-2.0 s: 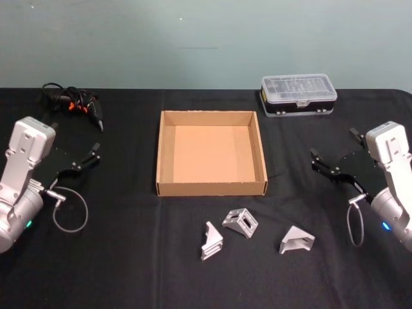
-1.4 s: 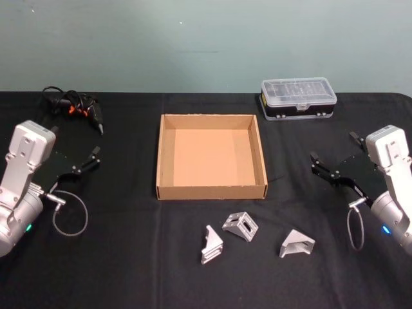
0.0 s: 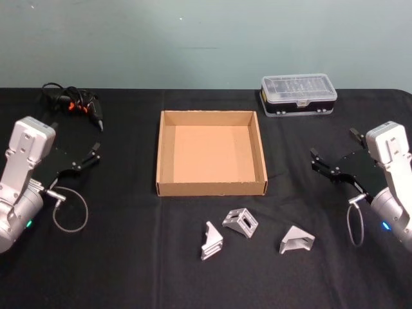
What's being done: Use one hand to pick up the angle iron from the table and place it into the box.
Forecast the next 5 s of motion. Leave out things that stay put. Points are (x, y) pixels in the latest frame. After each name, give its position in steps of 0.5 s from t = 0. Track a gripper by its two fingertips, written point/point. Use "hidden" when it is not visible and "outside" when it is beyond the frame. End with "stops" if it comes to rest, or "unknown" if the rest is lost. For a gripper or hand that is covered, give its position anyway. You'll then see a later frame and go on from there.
silver angle bracket: (297, 241) (297, 241) (297, 241) (297, 241) (297, 241) (297, 241) (297, 241) (297, 241) (297, 241) (297, 241) (295, 232)
robot's right gripper: (315, 153)/(351, 134) (315, 153)/(351, 134) (315, 153)/(351, 134) (315, 154)/(351, 134) (302, 179)/(336, 153) (297, 236)/(326, 203) (283, 257)/(310, 224) (278, 254)/(307, 224) (276, 256)/(305, 228) (278, 253)/(303, 229) (282, 248)/(298, 233)

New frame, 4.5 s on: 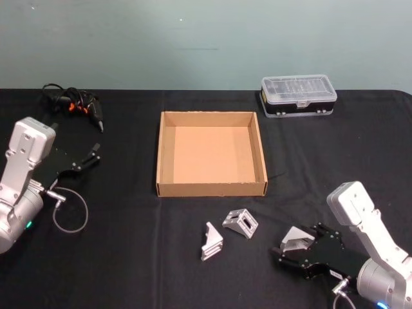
silver angle bracket: (297, 241) (295, 232) (292, 223) (282, 199) (257, 158) (240, 138) (233, 140) (228, 144) stops
robot's right gripper: (278, 253)/(303, 229) (282, 248)/(298, 233) (280, 243)/(296, 228) (264, 200)/(281, 184) (242, 166)/(258, 152) (227, 145)/(242, 133) (220, 145)/(235, 135) (217, 145)/(234, 132) (213, 149)/(239, 129) (222, 151)/(250, 130) (239, 198)/(267, 173)

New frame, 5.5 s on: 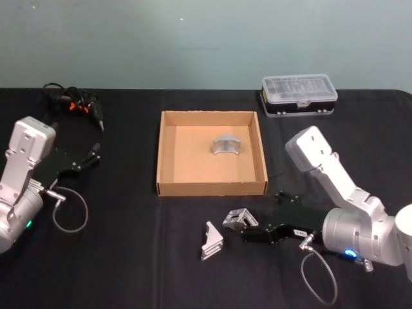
silver slotted angle bracket: (241, 223) (241, 223) (241, 223) (241, 223) (240, 223) (235, 212) (221, 169) (210, 161) (204, 158) (203, 168) (203, 168)
robot's right gripper: (239, 229)/(266, 200) (235, 235)/(260, 206) (228, 234)/(253, 204) (231, 230)/(251, 206) (235, 225)/(247, 211) (230, 215)/(241, 201) (216, 170)/(229, 157) (202, 159)/(214, 148) (196, 163)/(208, 152) (194, 165)/(211, 149) (190, 169)/(216, 145)

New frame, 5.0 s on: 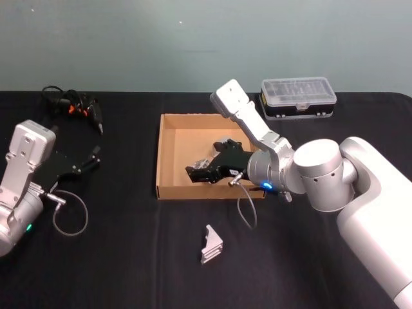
silver angle bracket: (212, 242) (212, 242) (212, 242) (212, 242) (212, 242) (212, 242) (212, 242) (212, 242) (213, 231) (216, 200) (227, 152)
robot's right gripper: (190, 169)/(216, 145) (195, 167)/(222, 141) (203, 210)/(230, 176) (208, 246)/(232, 211) (204, 264)/(226, 228) (201, 264)/(223, 229) (199, 258)/(221, 224) (200, 255)/(219, 227) (203, 251)/(216, 231) (203, 207)/(218, 187) (216, 159)/(232, 144)

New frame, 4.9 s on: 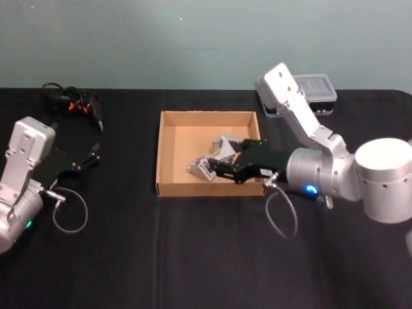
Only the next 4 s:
silver angle bracket: (225, 153) (232, 149) (232, 157) (228, 162) stops
robot's right gripper: (214, 163)/(230, 148) (221, 159)/(237, 146) (222, 164)/(239, 151) (218, 167)/(243, 148) (217, 164)/(245, 143) (241, 145)/(274, 125) (270, 143)/(308, 127) stops

